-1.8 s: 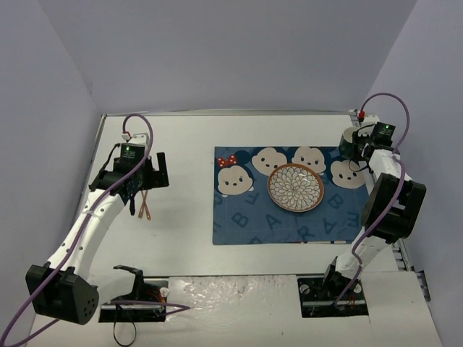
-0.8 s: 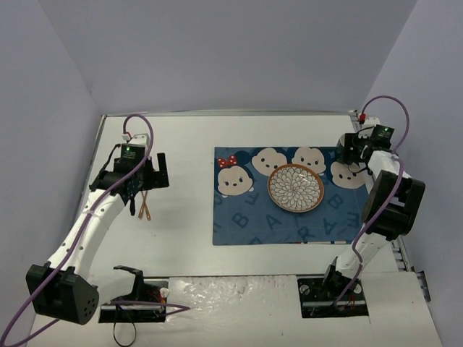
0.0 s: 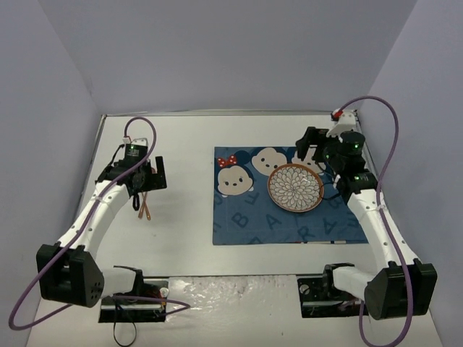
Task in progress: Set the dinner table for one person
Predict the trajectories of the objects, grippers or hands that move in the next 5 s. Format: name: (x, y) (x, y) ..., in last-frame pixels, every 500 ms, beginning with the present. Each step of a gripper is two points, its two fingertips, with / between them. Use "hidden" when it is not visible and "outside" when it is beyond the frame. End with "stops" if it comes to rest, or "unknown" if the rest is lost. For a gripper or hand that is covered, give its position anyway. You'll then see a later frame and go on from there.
copper fork: (142, 193) (142, 193) (142, 193) (142, 193) (141, 193) (124, 188) (121, 175) (213, 181) (232, 195) (240, 199) (240, 201)
robot's left gripper: (131, 188)/(159, 184) (132, 195)/(152, 190) (129, 191)/(142, 186) (132, 188)/(140, 185) (137, 188)/(138, 187) (120, 184)/(121, 184) (115, 165)/(116, 165) (218, 173)/(219, 173) (234, 189)/(235, 189) (238, 189)/(239, 189) (238, 192)/(239, 191)
robot's right gripper: (297, 143)/(322, 143) (270, 174)/(292, 170) (269, 177)/(290, 171) (269, 180)/(290, 174) (269, 180)/(290, 174) (270, 180)/(291, 174) (270, 179)/(292, 173) (283, 170)/(309, 165) (291, 174)/(317, 171) stops

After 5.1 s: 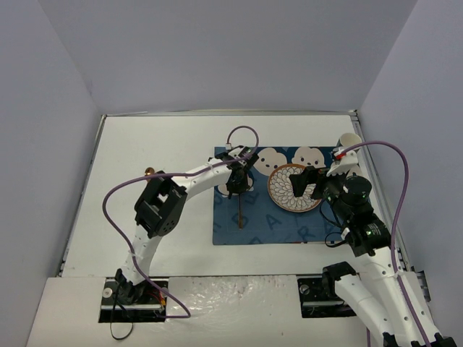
copper spoon: (145, 192) (145, 192) (145, 192) (145, 192) (145, 192) (146, 191) (160, 192) (186, 198) (187, 198) (187, 198) (188, 192)
robot's left gripper: (238, 192)/(239, 192) (237, 194)/(239, 193) (229, 191)/(239, 190) (161, 171)/(177, 170) (139, 184)/(152, 184) (145, 188)/(151, 187) (159, 188)/(160, 188) (183, 195)/(188, 192) (161, 176)/(172, 175) (175, 181)/(183, 181) (179, 178)/(183, 178)
robot's right gripper: (291, 175)/(317, 171) (290, 176)/(317, 173) (290, 177)/(316, 173) (286, 179)/(312, 174) (285, 180)/(310, 175) (285, 180)/(310, 174) (285, 180)/(310, 174) (285, 180)/(310, 174) (282, 182)/(307, 175) stops

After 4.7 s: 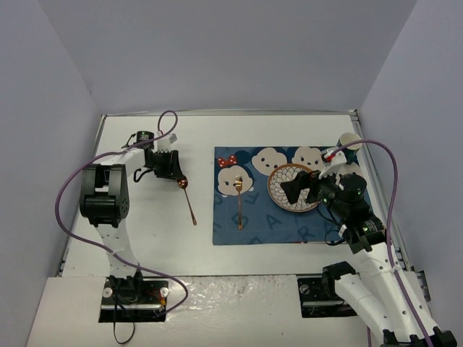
copper spoon: (187, 198) (189, 189) (191, 180) (210, 182) (226, 188) (228, 187) (244, 189) (267, 189) (298, 189) (328, 189) (344, 196)
robot's left gripper: (177, 179)/(184, 179) (181, 179)/(182, 179) (180, 160)/(181, 160) (206, 162)/(207, 163) (214, 162)/(215, 163) (217, 161)/(218, 161) (210, 160)/(223, 164) (171, 155)/(197, 158) (145, 173)/(173, 173) (138, 173)/(168, 175) (134, 173)/(164, 174)
robot's right gripper: (281, 183)/(305, 176) (280, 184)/(304, 177) (266, 187)/(288, 177) (228, 191)/(247, 176) (218, 188)/(229, 179) (222, 184)/(224, 182) (228, 184)/(229, 183) (279, 181)/(281, 180) (320, 179)/(321, 179) (340, 181)/(341, 181) (340, 192)/(342, 191)

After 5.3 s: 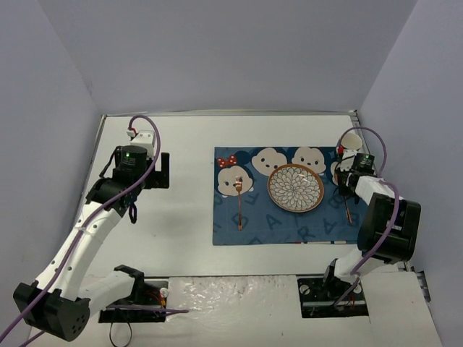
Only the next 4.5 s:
robot's left gripper: (133, 173)/(164, 175) (134, 174)/(164, 175) (134, 174)/(164, 175) (134, 175)/(164, 177) (135, 175)/(165, 177) (134, 175)/(165, 177) (108, 176)/(142, 174) (100, 194)/(134, 190) (106, 189)/(139, 185) (109, 189)/(142, 186)
robot's right gripper: (341, 191)/(343, 191) (344, 191)/(345, 191) (346, 192)/(348, 192) (347, 192)/(350, 191) (351, 177)/(367, 177) (357, 143)/(391, 149) (369, 171)/(409, 182) (368, 184)/(404, 197) (366, 183)/(402, 195) (363, 183)/(400, 194)

